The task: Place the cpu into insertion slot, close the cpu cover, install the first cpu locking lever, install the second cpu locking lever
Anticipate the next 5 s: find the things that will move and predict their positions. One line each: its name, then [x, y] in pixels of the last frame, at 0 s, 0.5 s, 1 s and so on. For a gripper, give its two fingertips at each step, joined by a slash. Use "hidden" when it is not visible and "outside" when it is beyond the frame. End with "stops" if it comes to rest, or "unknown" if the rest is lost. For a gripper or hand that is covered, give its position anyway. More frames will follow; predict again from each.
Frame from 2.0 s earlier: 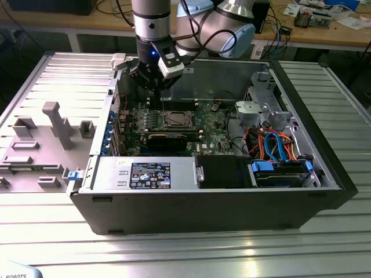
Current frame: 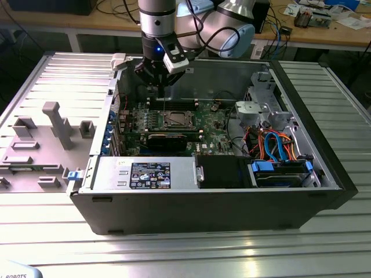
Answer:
thin metal CPU locking lever: [165, 103] [174, 105] stops
gripper: [162, 97]/[162, 97] [162, 97]/[162, 97] [163, 97]/[162, 97] [163, 97]/[162, 97] [163, 97]/[162, 97] [163, 96]/[162, 96] [163, 98]/[163, 98] [164, 99]/[164, 99] [166, 100]/[166, 100] [167, 102]/[166, 102] [168, 104]/[167, 104]

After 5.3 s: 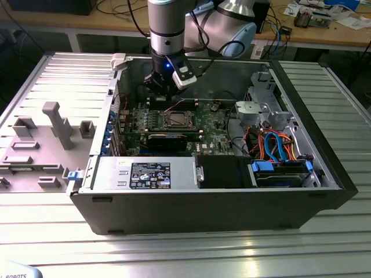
gripper: [169, 105]/[169, 105] [171, 105]/[170, 105] [171, 105]/[171, 105] [174, 106]/[173, 106] [175, 106]/[175, 106] [177, 106]/[176, 106] [179, 106]/[179, 106] [180, 106]/[180, 106] [181, 107]/[181, 107] stops

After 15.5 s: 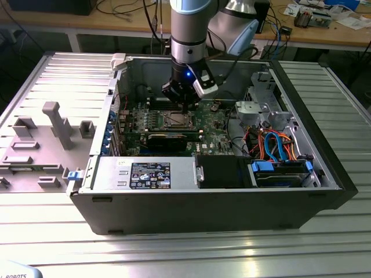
gripper: [185, 113]/[185, 113] [185, 115]/[185, 115] [185, 114]/[185, 114] [185, 114]/[185, 114] [185, 116]/[185, 116] [186, 118]/[185, 118] stops

